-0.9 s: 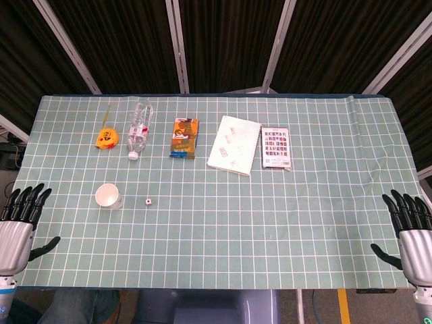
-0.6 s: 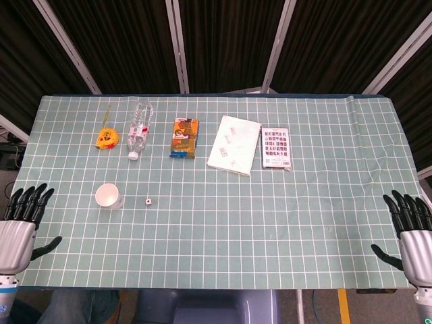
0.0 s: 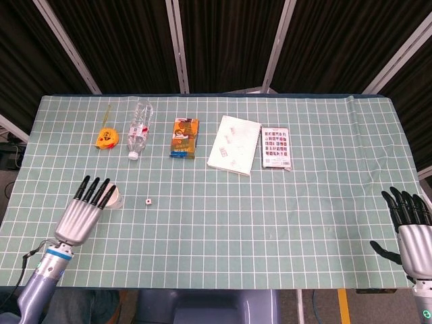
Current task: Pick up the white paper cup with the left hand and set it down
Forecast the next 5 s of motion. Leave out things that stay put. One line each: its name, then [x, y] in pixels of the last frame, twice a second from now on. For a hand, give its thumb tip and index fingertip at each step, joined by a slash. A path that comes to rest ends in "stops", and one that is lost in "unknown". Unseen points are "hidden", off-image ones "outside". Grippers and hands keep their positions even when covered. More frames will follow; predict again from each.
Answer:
white paper cup: [109, 196] [109, 196] [109, 196] [111, 196] [119, 198] [123, 200] stops
left robot hand: [100, 215]/[115, 186] [113, 212]/[134, 186] [111, 209]/[126, 187] [111, 207]/[121, 185] [118, 208]/[122, 187] [120, 211]/[124, 184] [115, 207]/[122, 164] [124, 211]/[138, 185] [124, 215]/[134, 188] [125, 215]/[137, 190] [128, 212]/[133, 190]

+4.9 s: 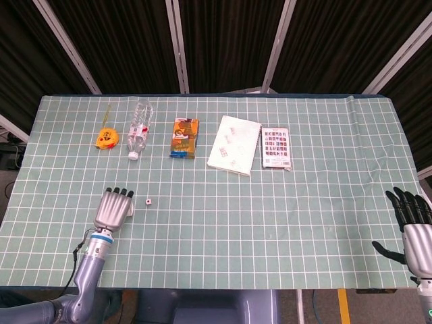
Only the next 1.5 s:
white paper cup: [119, 205] [132, 194] [141, 193] [148, 199]
left robot hand: [125, 215]/[132, 192] [138, 203]/[136, 181] [146, 199]/[141, 178] [153, 205]/[142, 178]

